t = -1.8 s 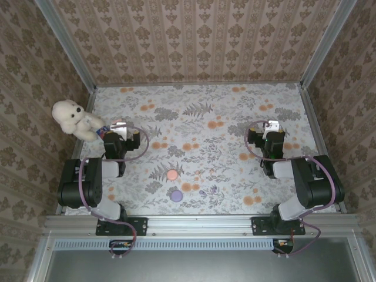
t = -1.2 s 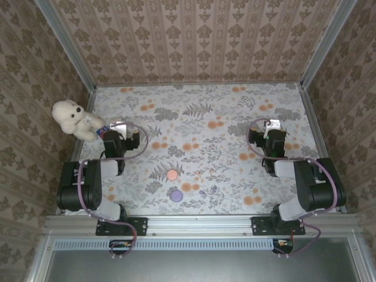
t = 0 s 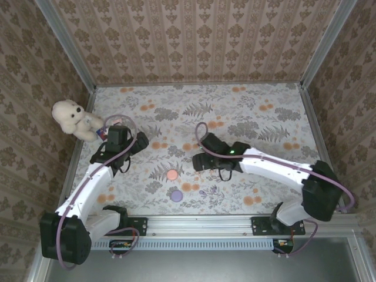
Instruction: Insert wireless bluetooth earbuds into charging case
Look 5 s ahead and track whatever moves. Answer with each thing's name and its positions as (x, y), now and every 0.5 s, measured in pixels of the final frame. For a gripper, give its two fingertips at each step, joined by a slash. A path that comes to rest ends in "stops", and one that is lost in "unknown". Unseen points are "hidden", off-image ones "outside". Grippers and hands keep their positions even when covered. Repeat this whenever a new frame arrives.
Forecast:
pink round charging case: (172, 175) (172, 175) (172, 175) (172, 175) (172, 175) (172, 175) hidden hidden hidden hidden (199, 136)
robot's left gripper: (124, 147)/(141, 136) (110, 149)/(124, 134) (110, 149)/(122, 133) (110, 149)/(122, 132) (111, 149)/(122, 132) (111, 149)/(123, 133) (111, 149)/(123, 132) (111, 148)/(123, 132) (124, 144)/(136, 129) (141, 137)/(154, 125) (165, 139)/(178, 132)
robot's right gripper: (197, 161)/(215, 157) (172, 170)/(189, 165) (163, 177)/(179, 169) (164, 179)/(179, 170) (166, 178)/(179, 170) (166, 178)/(178, 171) (166, 178)/(177, 171) (166, 178)/(176, 172) (174, 165)/(184, 161) (192, 139)/(203, 139) (195, 132)/(203, 137)

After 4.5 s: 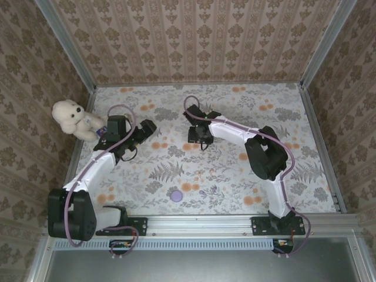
pink round charging case: hidden (199, 136) (193, 131) (191, 130) (191, 130) (190, 130) (187, 130) stops
robot's left gripper: (141, 137)/(153, 125) (165, 139)/(178, 132) (177, 136)/(187, 133) (183, 134)/(189, 131) (185, 129)/(191, 126) (187, 129)/(192, 127) (188, 129)/(192, 127) (183, 133)/(189, 130) (180, 131)/(187, 128) (182, 130)/(187, 127) (183, 129)/(188, 126)
robot's right gripper: (192, 139)/(203, 139) (195, 132)/(203, 137) (189, 126)/(195, 133) (188, 124)/(193, 133) (187, 123)/(192, 132) (187, 123)/(191, 132) (182, 123)/(186, 132) stops

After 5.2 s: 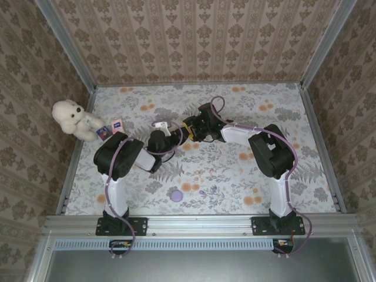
robot's right gripper: (183, 124)/(188, 133) (184, 124)/(188, 133) (184, 124)/(188, 133) (184, 124)/(188, 133) (185, 123)/(189, 133) (185, 123)/(189, 132) (185, 122)/(189, 132) (186, 122)/(189, 132) (186, 123)/(190, 133) (186, 120)/(190, 132) (200, 117)/(205, 132)

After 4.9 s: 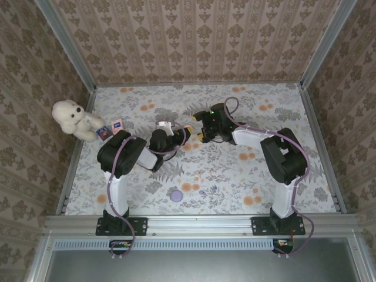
pink round charging case: (188, 129) (184, 128) (189, 127) (193, 130) stops
robot's left gripper: (188, 128)/(190, 127) (185, 126)/(187, 126) (190, 125)/(191, 125) (194, 129)/(195, 128) (197, 130)/(199, 130) (196, 129)/(198, 130) stops
robot's right gripper: (194, 118)/(198, 132) (221, 116)/(228, 129) (205, 123)/(214, 128) (201, 124)/(208, 133) (192, 122)/(198, 135) (192, 124)/(197, 135) (192, 125)/(195, 133) stops

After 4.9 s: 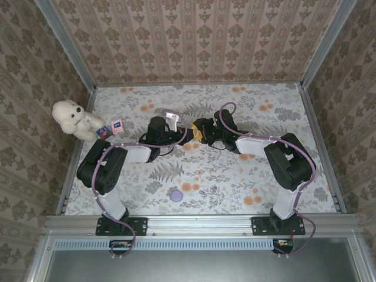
pink round charging case: (196, 133) (193, 131) (190, 125) (192, 123) (195, 124) (196, 125) (196, 125) (197, 123) stops
robot's left gripper: (194, 129)/(196, 130) (192, 129)/(194, 129) (189, 124)/(191, 124) (191, 121)/(193, 121) (195, 124)/(196, 124) (195, 124)/(197, 124) (196, 123)/(197, 123) stops
robot's right gripper: (193, 124)/(196, 132) (198, 118)/(202, 131) (213, 116)/(221, 125) (200, 125)/(208, 130) (196, 123)/(204, 127) (203, 127)/(210, 131) (204, 127)/(211, 132) (199, 126)/(206, 130) (199, 125)/(206, 129) (201, 126)/(208, 131) (201, 124)/(206, 128)

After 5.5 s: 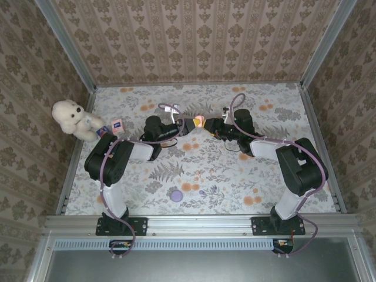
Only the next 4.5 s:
pink round charging case: (200, 121) (200, 121) (200, 121) (202, 123) (203, 122) (203, 125) (199, 129) stops
robot's left gripper: (199, 120)/(200, 120) (200, 120)/(201, 120) (200, 120)/(201, 119) (197, 122)/(200, 120) (181, 110)/(189, 112) (182, 121)/(190, 124) (190, 127)/(197, 130) (195, 132)/(200, 134) stops

